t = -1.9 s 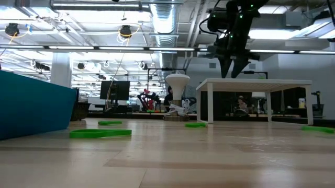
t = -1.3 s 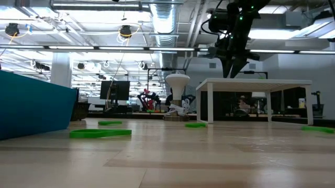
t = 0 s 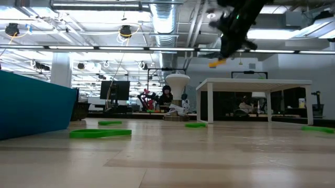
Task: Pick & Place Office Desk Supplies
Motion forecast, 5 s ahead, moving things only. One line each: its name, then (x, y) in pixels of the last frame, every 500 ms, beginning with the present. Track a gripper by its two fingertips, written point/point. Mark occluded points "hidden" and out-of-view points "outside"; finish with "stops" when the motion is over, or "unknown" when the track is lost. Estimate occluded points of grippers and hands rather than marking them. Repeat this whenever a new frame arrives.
yellow rubber band: (217, 63) (219, 13) hidden hidden hidden hidden (182, 6) (84, 30) (41, 65) hidden hidden
robot's left gripper: outside outside outside outside outside outside outside (73, 28)/(74, 27) (33, 65)/(34, 65) (24, 91)/(25, 91) (27, 89)/(32, 92)
robot's right gripper: (219, 60)/(219, 60) outside outside outside outside outside outside outside outside outside outside

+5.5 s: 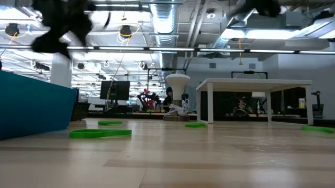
green rubber band: (260, 78) (260, 78) (260, 78) (260, 78) (259, 78) (258, 78) (257, 78) (254, 49) hidden hidden hidden
robot's left gripper: (75, 66)/(87, 55) outside outside outside outside outside outside outside outside outside outside
robot's right gripper: (220, 3)/(229, 19) (258, 56)/(270, 57) (258, 63)/(267, 63) (251, 66)/(258, 67) (252, 78)/(260, 79) (253, 83)/(259, 83) (253, 83)/(253, 83) (250, 52)/(250, 52) outside outside outside

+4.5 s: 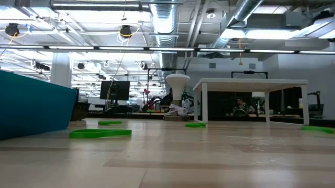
robot's left gripper: outside outside outside outside outside outside outside (63, 2)/(63, 2) (71, 56)/(71, 56) (65, 94)/(65, 94) (65, 98)/(70, 99)

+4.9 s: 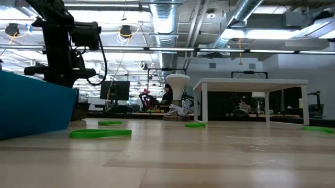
green rubber band: (110, 123) (110, 123) (110, 123) (110, 123) (110, 123) (107, 115) (99, 97) (92, 78) (91, 69) (92, 65) (75, 86)
robot's left gripper: (65, 99)/(67, 99) (67, 90)/(78, 89) (123, 39)/(126, 25) (110, 84)/(113, 80) (114, 105)/(123, 103) (106, 119)/(116, 119) (103, 128)/(109, 128) (111, 95)/(111, 95) (16, 28)/(16, 28) (102, 59)/(102, 59) (81, 82)/(81, 82)

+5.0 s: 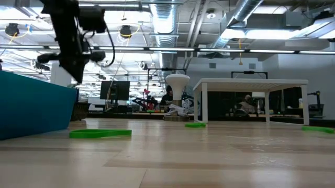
green rubber band: (100, 133) (100, 133) (100, 133) (100, 133) (100, 133) (100, 133) (100, 133) (125, 85) (151, 27) (136, 23) (83, 67)
robot's left gripper: (81, 82)/(81, 82) (75, 96)/(76, 96) (72, 98)/(82, 97) (141, 31)/(143, 21) outside (116, 87)/(111, 81) (123, 131)/(119, 133) (120, 134)/(120, 134) outside (151, 33)/(151, 33) (77, 70)/(77, 70)

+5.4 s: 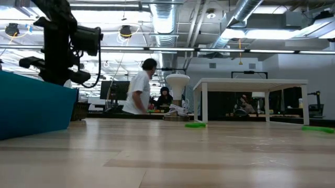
green rubber band: (195, 125) (195, 125) (195, 125) (195, 125) (195, 125) (201, 123) (207, 121) (177, 107) (96, 76) hidden hidden
robot's left gripper: (58, 93)/(58, 93) (55, 95)/(61, 97) (111, 74)/(117, 67) (146, 42)/(148, 25) (192, 86)/(200, 80) (195, 120)/(203, 120) (196, 131)/(197, 131) (229, 53)/(229, 53) (98, 76)/(98, 76) (59, 97)/(59, 97) (67, 102)/(67, 102)

